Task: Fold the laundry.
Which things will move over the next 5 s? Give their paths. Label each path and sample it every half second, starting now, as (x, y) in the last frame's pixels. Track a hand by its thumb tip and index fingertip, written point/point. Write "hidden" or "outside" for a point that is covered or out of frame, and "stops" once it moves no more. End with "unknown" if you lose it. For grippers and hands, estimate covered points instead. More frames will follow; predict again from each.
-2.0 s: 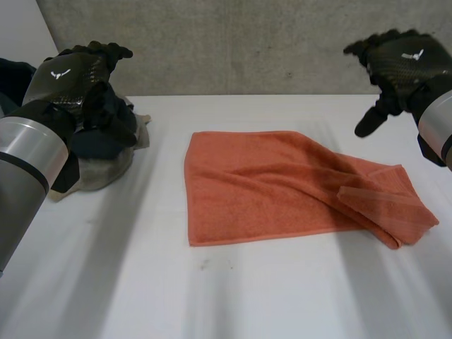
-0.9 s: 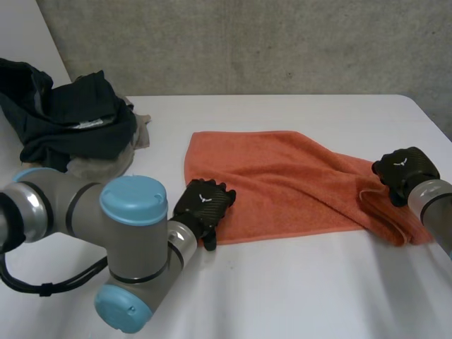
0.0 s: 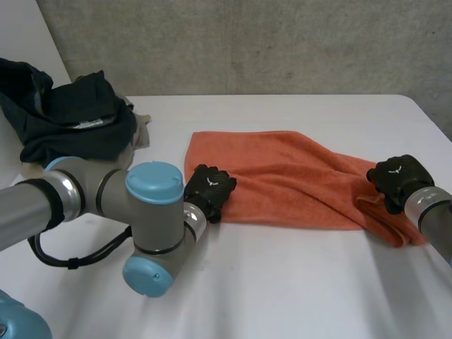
orange towel: (293, 185) (291, 170) (290, 183) (276, 109) (268, 95) (274, 185) (284, 189) (290, 185) (288, 185) (285, 186) (282, 187)
left robot hand: (215, 220)/(234, 184) (155, 153)/(167, 127) (127, 153)/(137, 136) (118, 111)/(126, 95) (112, 127)/(126, 103) (124, 229)/(152, 190) (142, 240)/(169, 193) (144, 242)/(165, 202) (143, 218)/(160, 187) (149, 186)/(163, 157) (153, 165)/(167, 132)
right robot hand: (392, 210)/(371, 177) outside outside outside outside (447, 195)/(432, 171) (449, 191)/(438, 167) (448, 190)/(437, 161) (443, 182)/(431, 152) (435, 168)/(422, 137) (431, 163)/(417, 133)

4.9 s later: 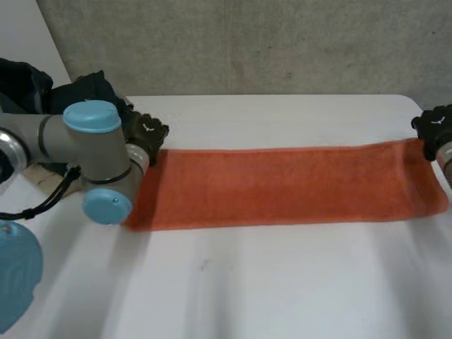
orange towel: (282, 186) (282, 190) (281, 193) (280, 193) (279, 193) (274, 195) (269, 197) (269, 199) (277, 201) stops
left robot hand: (153, 161)/(166, 132) (154, 179)/(171, 132) (155, 188)/(175, 130) (158, 186)/(176, 124) (161, 182)/(178, 117) (167, 176)/(184, 108) (174, 170)/(190, 99) (174, 167)/(191, 94) (165, 168)/(181, 93) (179, 178)/(197, 104) (194, 189)/(214, 118)
right robot hand: (429, 157)/(415, 126) (440, 186)/(428, 163) (444, 203)/(436, 185) (440, 202)/(433, 185) (430, 203)/(422, 184) (391, 212)/(377, 180) (353, 221)/(332, 176) (309, 225)/(280, 173) (256, 222)/(218, 169) (296, 215)/(272, 182) (348, 211)/(338, 193)

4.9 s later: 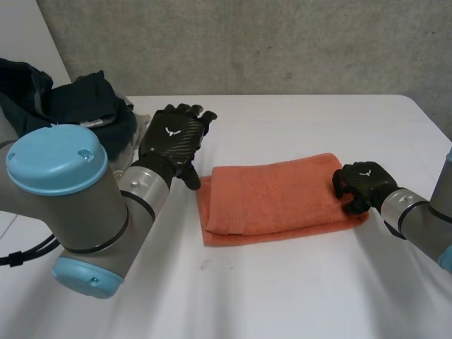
orange towel: (279, 201) (278, 202) (275, 205) (257, 208) (255, 207) (254, 208) (254, 208) (274, 198) (372, 151) (409, 145) (414, 147)
left robot hand: (195, 187)/(215, 116) (192, 191)/(212, 120) (190, 186)/(209, 112) (177, 165)/(192, 88) (226, 201)/(233, 133) (240, 197)/(259, 130) (257, 183)/(300, 110) (276, 194)/(334, 119) (278, 187)/(336, 110) (281, 190)/(340, 113) (242, 139)/(279, 53)
right robot hand: (347, 209)/(338, 194) (347, 207)/(332, 181) (340, 185)/(316, 157) (256, 219)/(211, 167) (289, 207)/(272, 146) (301, 217)/(287, 160) (295, 224)/(285, 173) (293, 223)/(286, 184) (390, 154)/(395, 125) (432, 153)/(445, 127) (415, 125)/(408, 64)

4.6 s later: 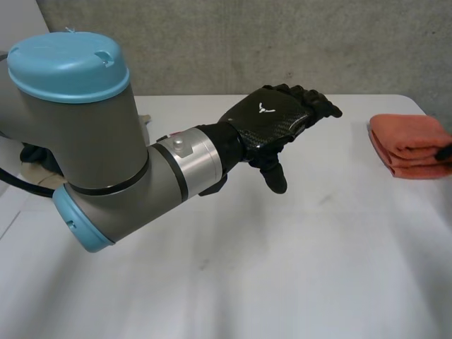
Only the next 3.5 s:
dark navy shorts: (67, 118) (67, 118) (69, 119) (166, 162) (244, 198) (244, 205) stops
left robot hand: (281, 191)/(340, 114) (232, 126)/(264, 38) (52, 117)/(58, 94) (195, 166)/(218, 130) (278, 196)/(312, 145) (148, 168)/(174, 109) (151, 159)/(173, 104) (174, 167)/(200, 115)
right robot hand: (437, 157)/(451, 131) (409, 117)/(398, 47) (369, 230)/(328, 173) (384, 207)/(353, 144) (384, 187)/(361, 120) (328, 178)/(307, 126) (306, 172)/(294, 154) (292, 178)/(270, 138)

